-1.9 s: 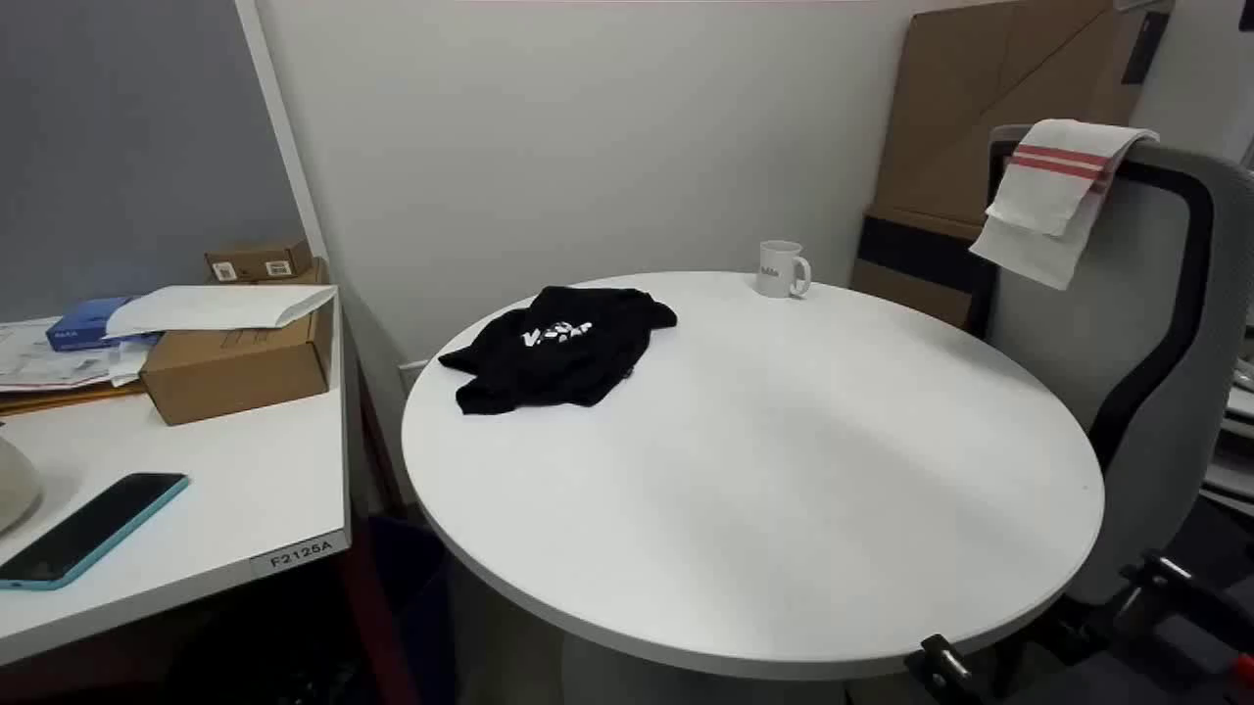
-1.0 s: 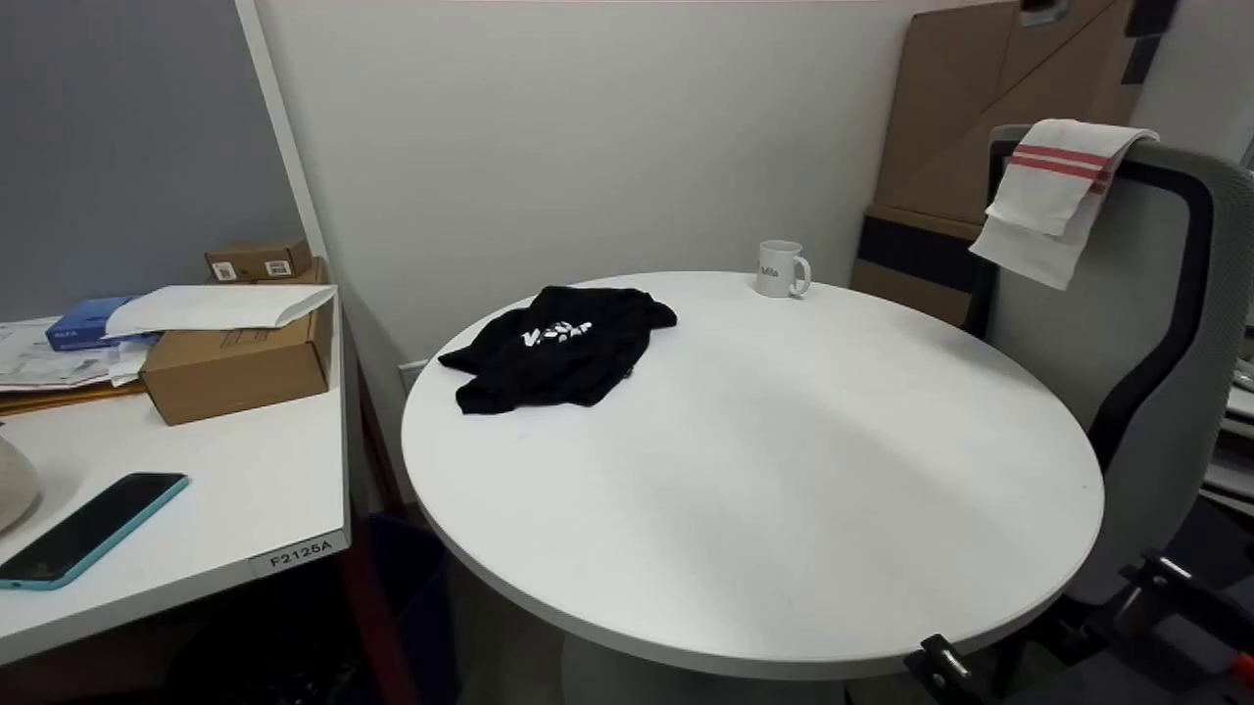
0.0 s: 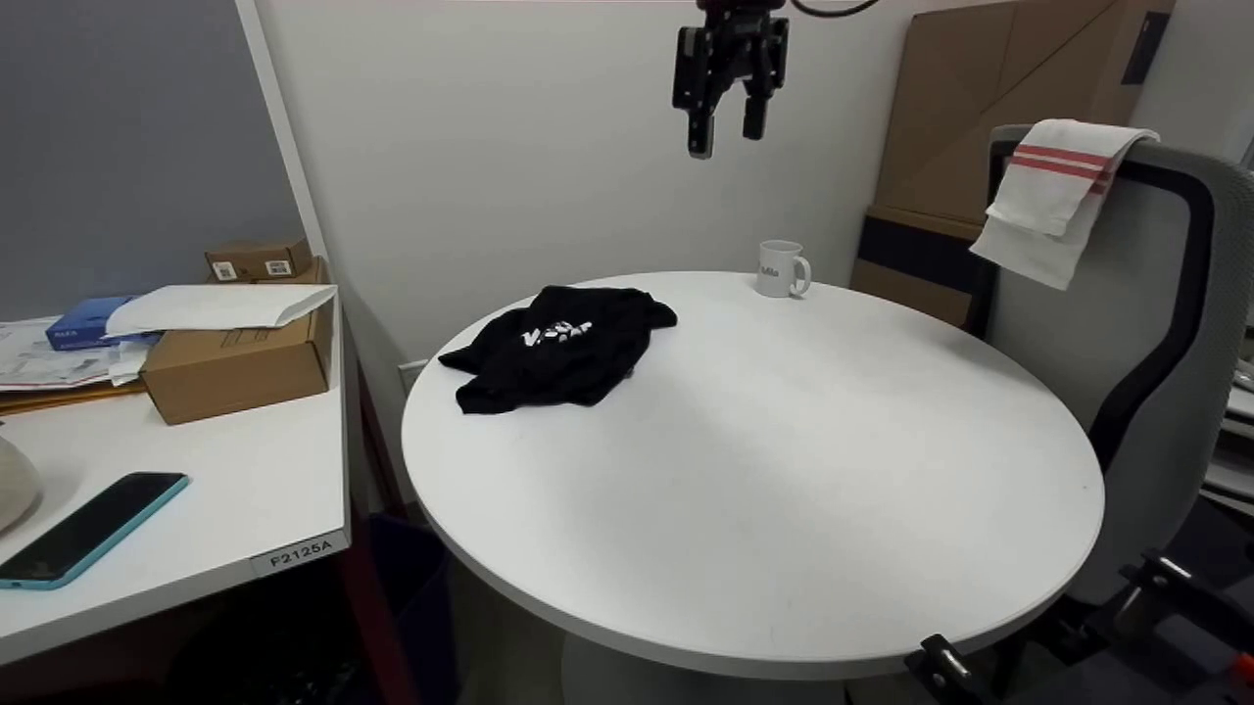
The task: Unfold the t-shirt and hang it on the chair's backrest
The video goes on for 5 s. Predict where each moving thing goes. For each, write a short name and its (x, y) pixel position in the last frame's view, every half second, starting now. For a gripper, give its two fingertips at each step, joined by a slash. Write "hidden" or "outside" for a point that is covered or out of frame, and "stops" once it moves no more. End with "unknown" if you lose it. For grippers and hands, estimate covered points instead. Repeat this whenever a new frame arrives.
black t-shirt: (558, 349) (558, 349) (558, 349) (558, 349) (558, 349) (558, 349) (558, 349) (558, 349) (558, 349) (557, 343) (551, 315)
gripper: (751, 138)/(703, 158) (655, 198)/(619, 225) (608, 216)/(575, 245) (599, 222)/(564, 249) (543, 258)/(522, 281) (531, 282)/(537, 306) (513, 318)/(535, 346) (512, 343)/(540, 372) (517, 362)/(534, 379) (508, 347)/(510, 349) (490, 249)/(490, 251)

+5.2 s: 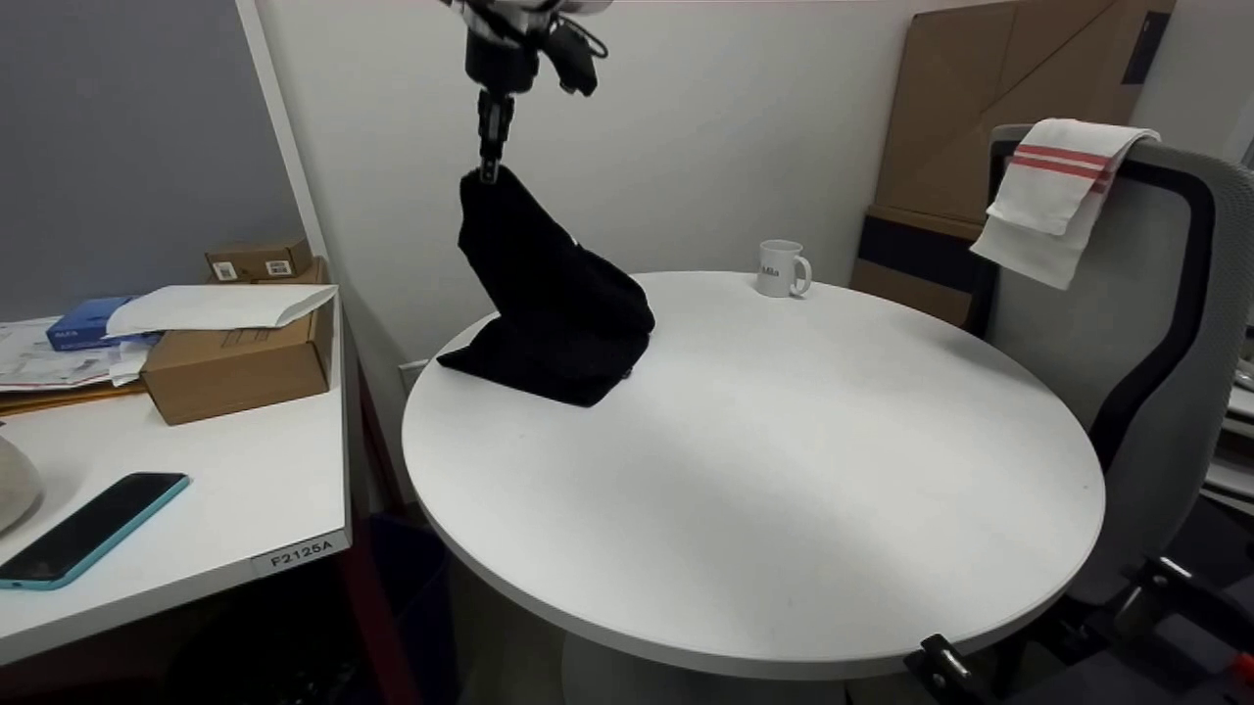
black t-shirt: (549, 304) (548, 247) (547, 190) (555, 137) (674, 135) (792, 134) (879, 145) (966, 157) (1000, 176) (1006, 200) (1013, 223)
gripper: (489, 175)/(488, 177) outside outside outside outside outside outside outside outside outside outside

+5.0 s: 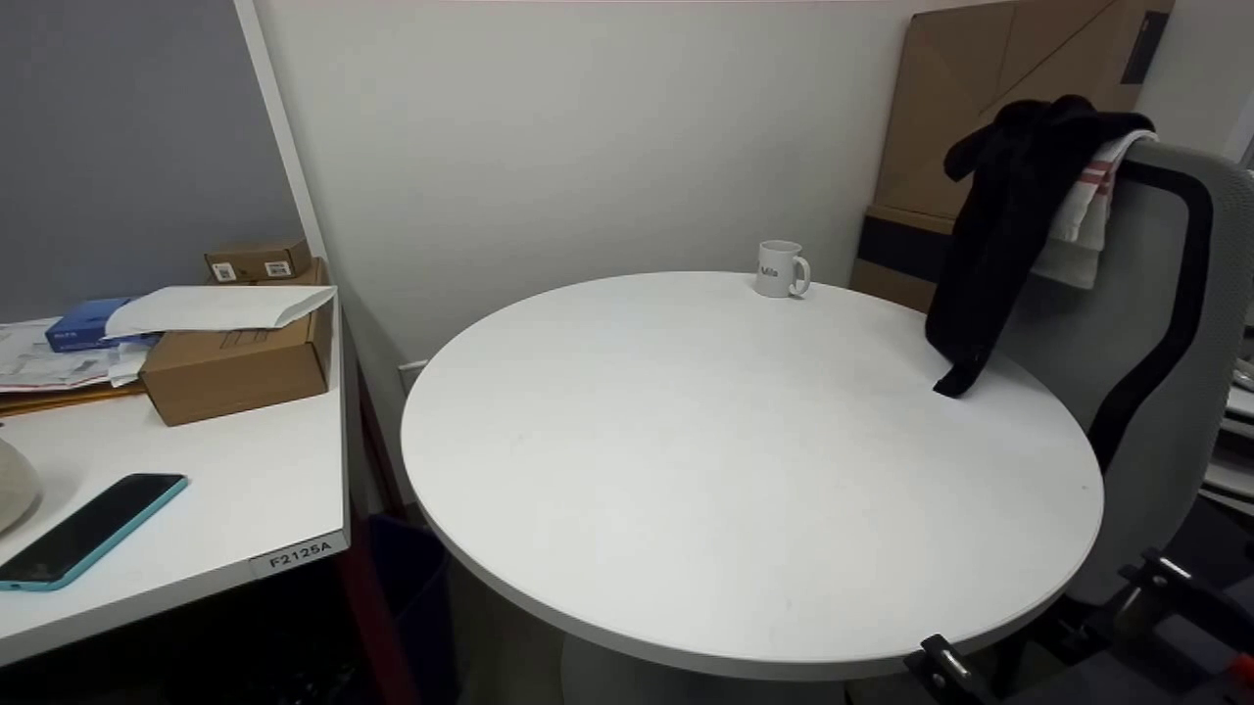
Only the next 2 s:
gripper: outside outside outside outside (680, 89)/(597, 70)

